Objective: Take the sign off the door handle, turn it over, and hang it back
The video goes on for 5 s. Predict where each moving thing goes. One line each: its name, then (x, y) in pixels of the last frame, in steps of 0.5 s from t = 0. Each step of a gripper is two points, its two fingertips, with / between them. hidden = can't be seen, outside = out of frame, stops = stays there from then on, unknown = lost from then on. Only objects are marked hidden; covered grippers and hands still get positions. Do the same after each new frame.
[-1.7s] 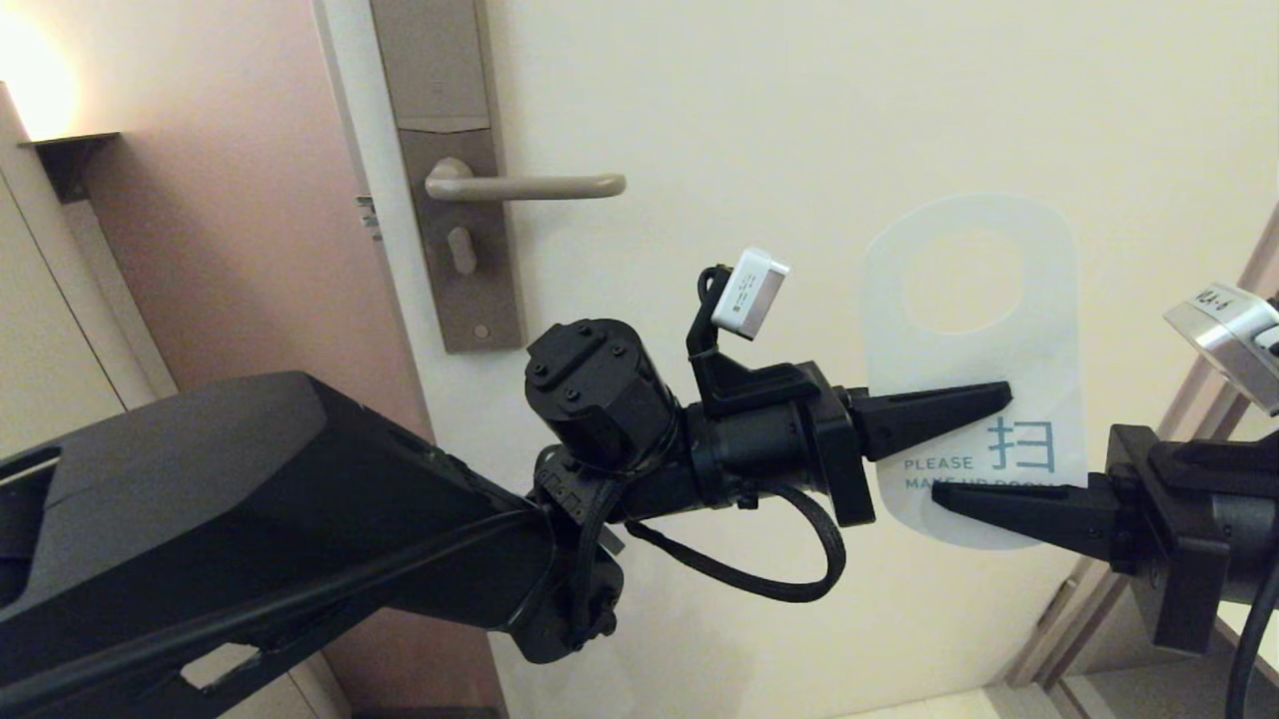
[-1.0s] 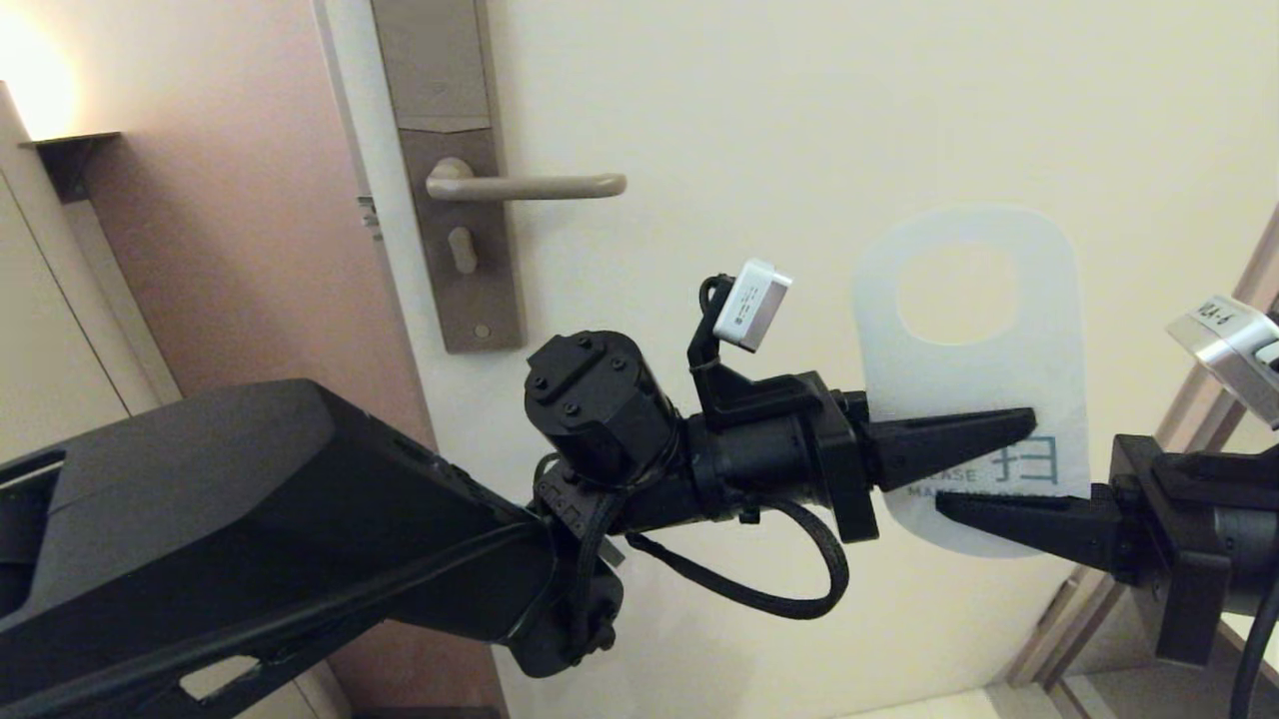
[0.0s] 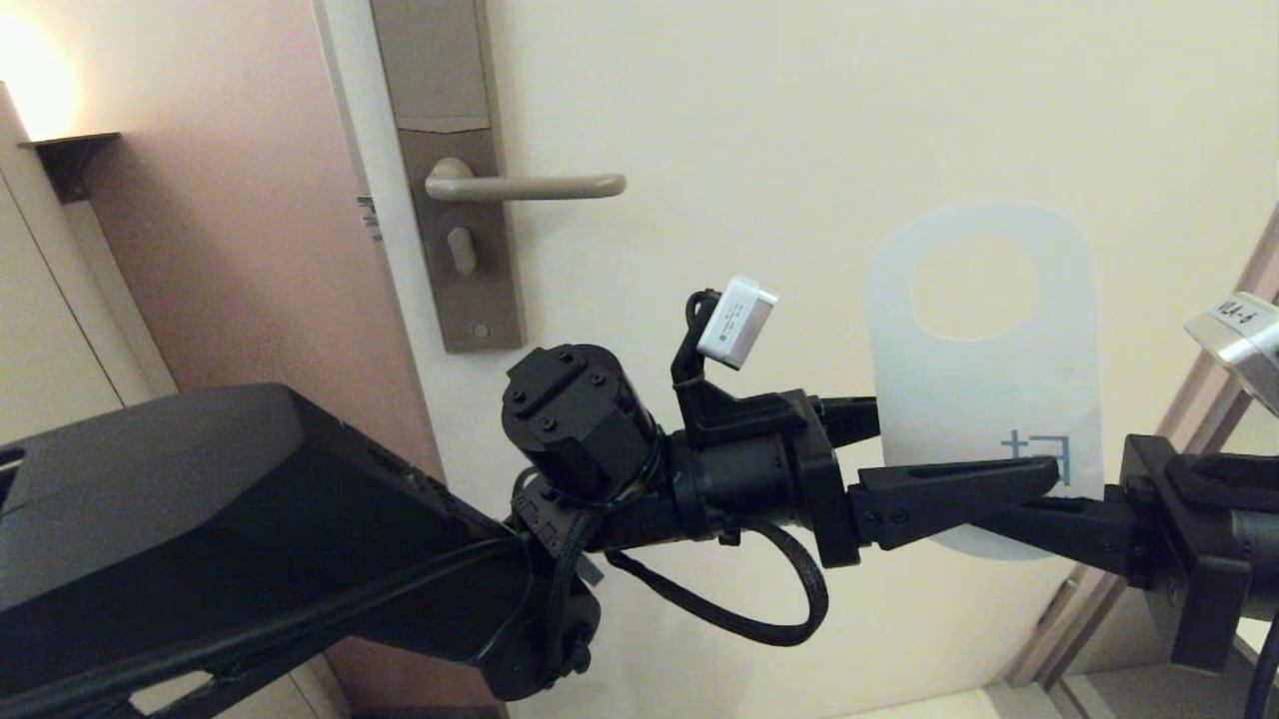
double-sided door hanger sign: (987, 382) (995, 380) (1001, 383) (1007, 392) (1003, 395) (997, 397) (1001, 393) (1023, 383) (1048, 377) (1073, 370) (1082, 375)
robot's left gripper: (944, 412)/(1044, 481) (911, 411)/(1010, 483) (858, 428)/(947, 508) (751, 465)/(829, 565) (625, 440)/(703, 516) (612, 446)/(656, 485) (529, 427)/(531, 428) (347, 483)/(349, 483) (215, 597)/(218, 598) (161, 694)/(164, 695) outside
robot's right gripper: (946, 492)/(947, 490) (953, 493)/(953, 490) (959, 498)/(959, 496) (962, 502)/(963, 499) (965, 503)/(965, 500) (959, 503)/(959, 501) (963, 496)/(963, 494) (986, 473)/(987, 471) (1010, 470)/(1011, 468) (1028, 467)/(1028, 465) (1027, 475)/(1028, 473)

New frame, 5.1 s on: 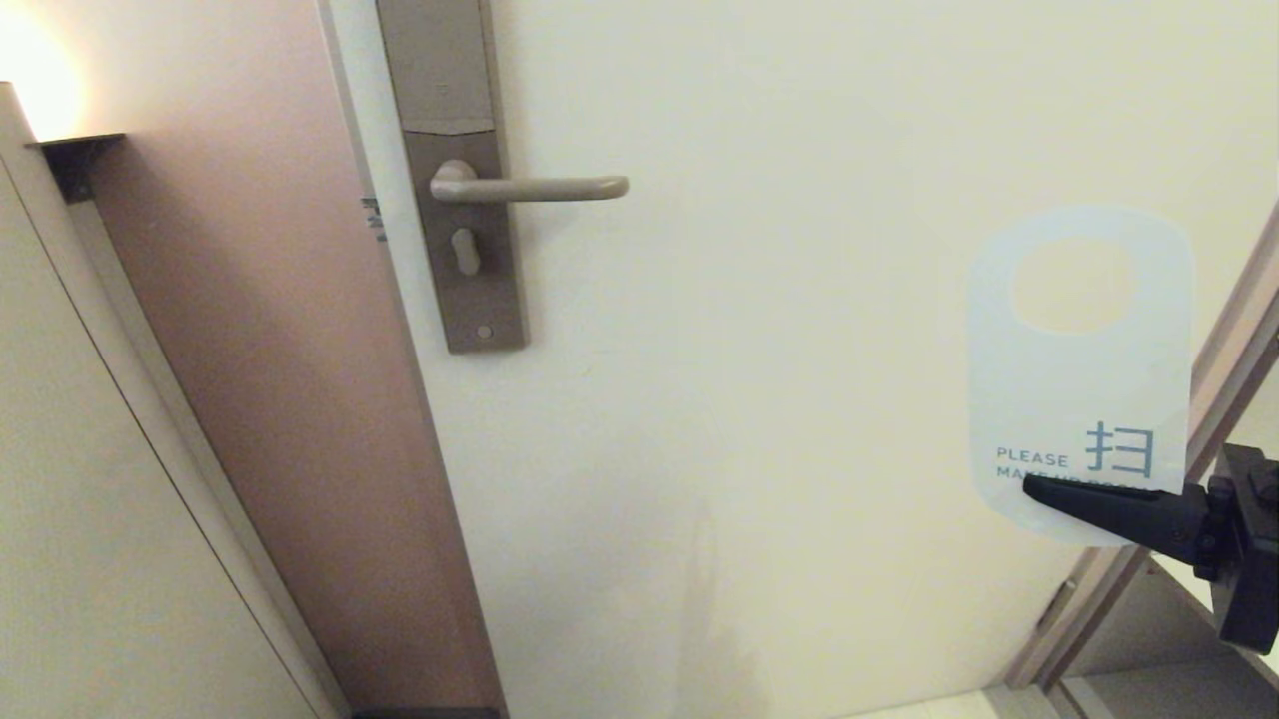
double-sided door hanger sign: (1081, 377) (1075, 388) (1079, 403) (1087, 388) (1095, 373) (1062, 284) (963, 257) (846, 237) (788, 202) (763, 207) (742, 218)
robot's right gripper: (1027, 476)/(1028, 474) (1025, 485)/(1026, 483) (1029, 502)/(1030, 500) (1037, 508)/(1038, 506) (1039, 473)/(1040, 471) (994, 380)/(995, 379) (912, 354)/(913, 352) (813, 334)/(815, 333) (758, 304)/(759, 303) (728, 276)/(730, 275) (713, 275)/(715, 274)

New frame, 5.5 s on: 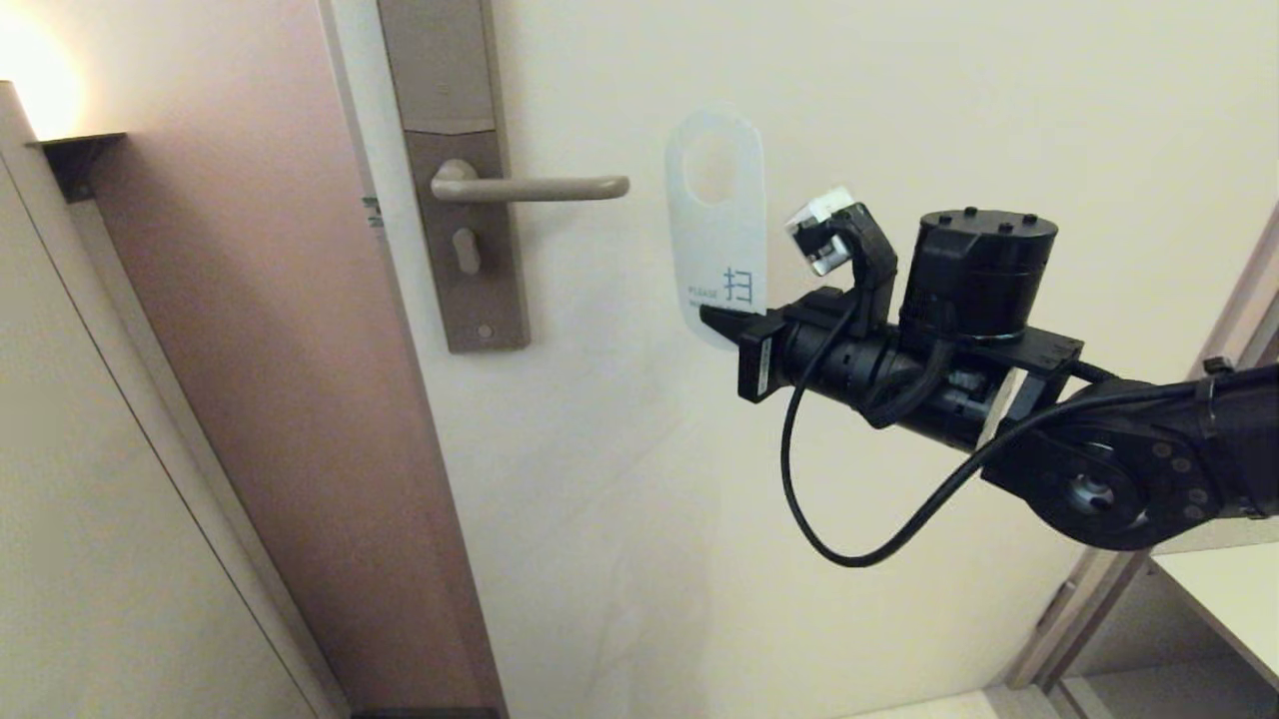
double-sided door hanger sign: (719, 230) (694, 231) (669, 232) (651, 235) (616, 246) (599, 249) (575, 261) (553, 272) (542, 276) stops
robot's right gripper: (705, 305)/(707, 304) (692, 306)/(695, 305) (656, 310)/(659, 309) (623, 314)/(625, 313) (615, 324)/(618, 322) (589, 328)/(592, 327) (566, 345)/(568, 343) (535, 356)/(537, 355) (507, 383)/(557, 349) (491, 393)/(572, 340) (512, 376)/(604, 320)

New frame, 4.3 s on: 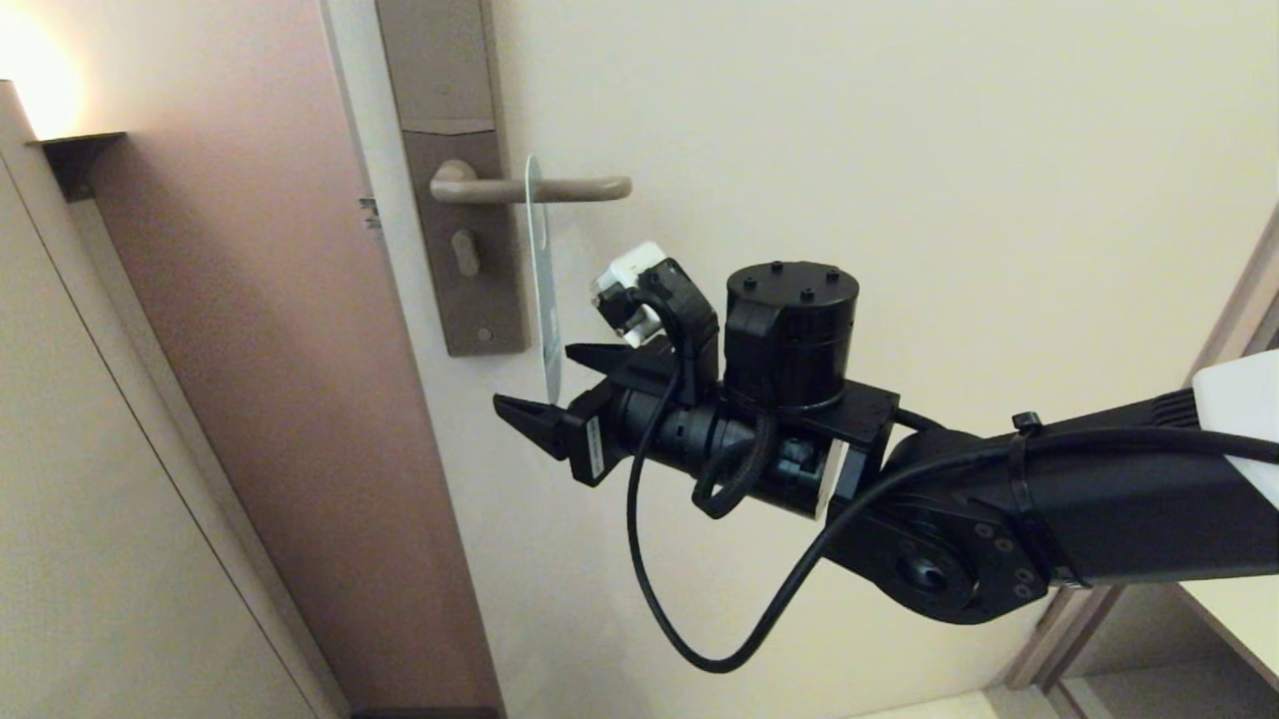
double-sided door hanger sign: (542, 278) (538, 275) (536, 274) (537, 274) (538, 274) (535, 274) (528, 274) (514, 272) (496, 270) (481, 272) (476, 275)
robot's right gripper: (494, 394)/(568, 345) (499, 384)/(589, 327) (553, 372)/(642, 319) (595, 350)/(637, 326) (628, 299)/(630, 299) (594, 259)/(597, 258) (535, 289)/(538, 288) (527, 287)/(529, 287) (500, 272)/(503, 271) (491, 285)/(494, 284) (486, 285)/(489, 284)

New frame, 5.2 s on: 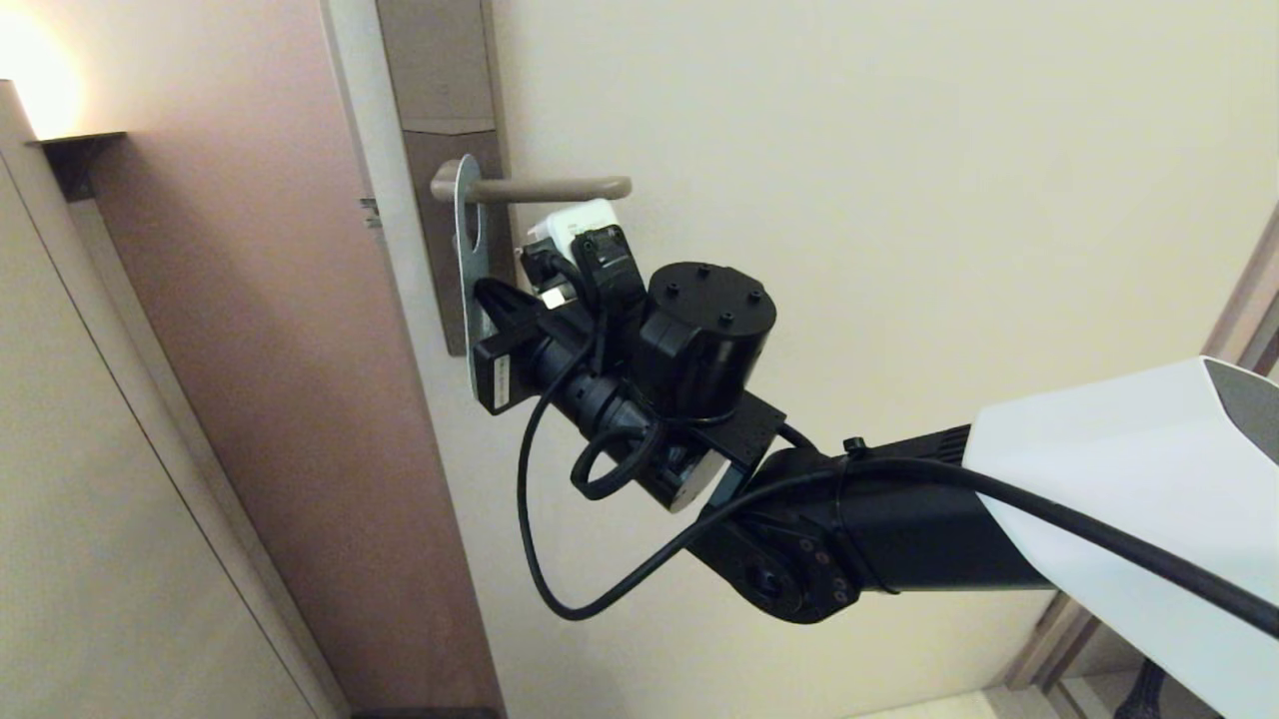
robot's right gripper: (480, 279)/(482, 278) (467, 289)/(469, 288) (430, 304)/(433, 303) (413, 308)/(415, 307) (430, 316)/(433, 315) (453, 275)/(455, 275) (448, 280)/(451, 279) (476, 282)/(479, 281) (606, 321)/(608, 320) (850, 294)/(852, 293) (1016, 292)/(1019, 292)

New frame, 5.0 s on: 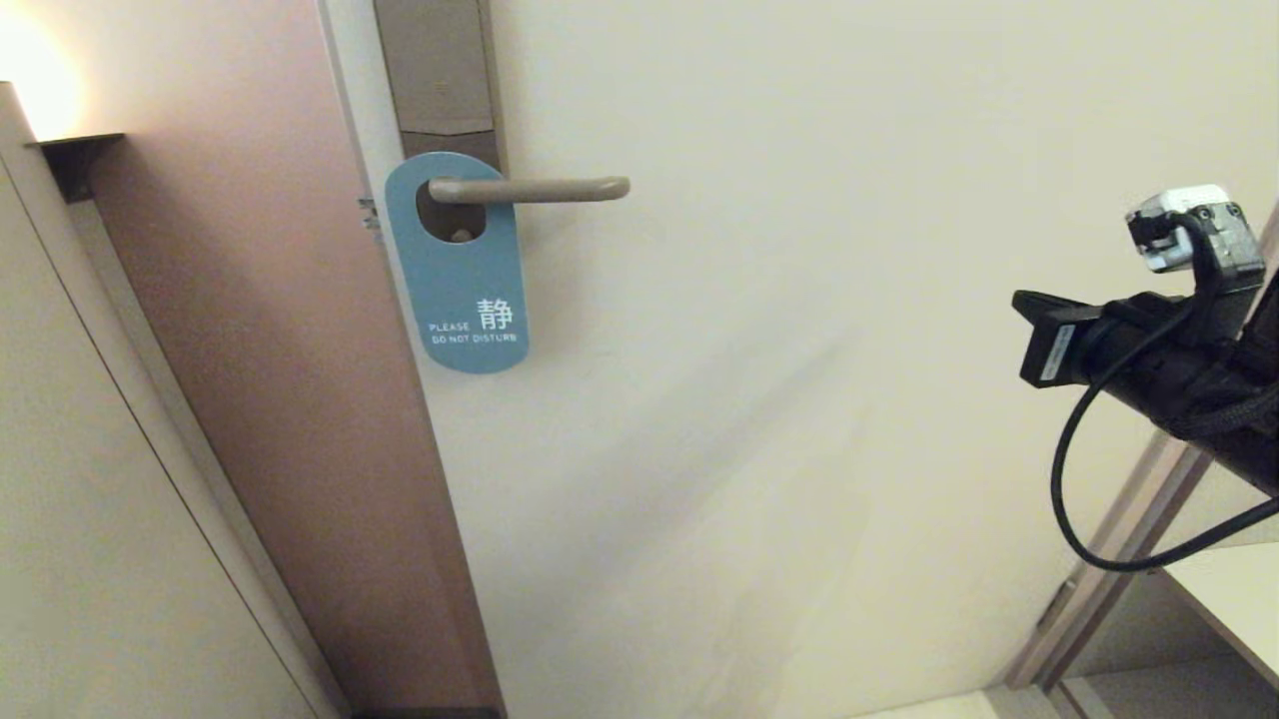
robot's right gripper: (1016, 292)/(1019, 292) (1104, 340)/(1106, 340) (1118, 345)/(1120, 345) (1117, 345)/(1120, 345) (1094, 341)/(1096, 341) (1088, 365)/(1090, 365) (1108, 379)/(1110, 379) (1143, 374)/(1146, 373) (1173, 393)/(1175, 392) (1191, 417)/(1193, 417) (1194, 446)/(1197, 446)

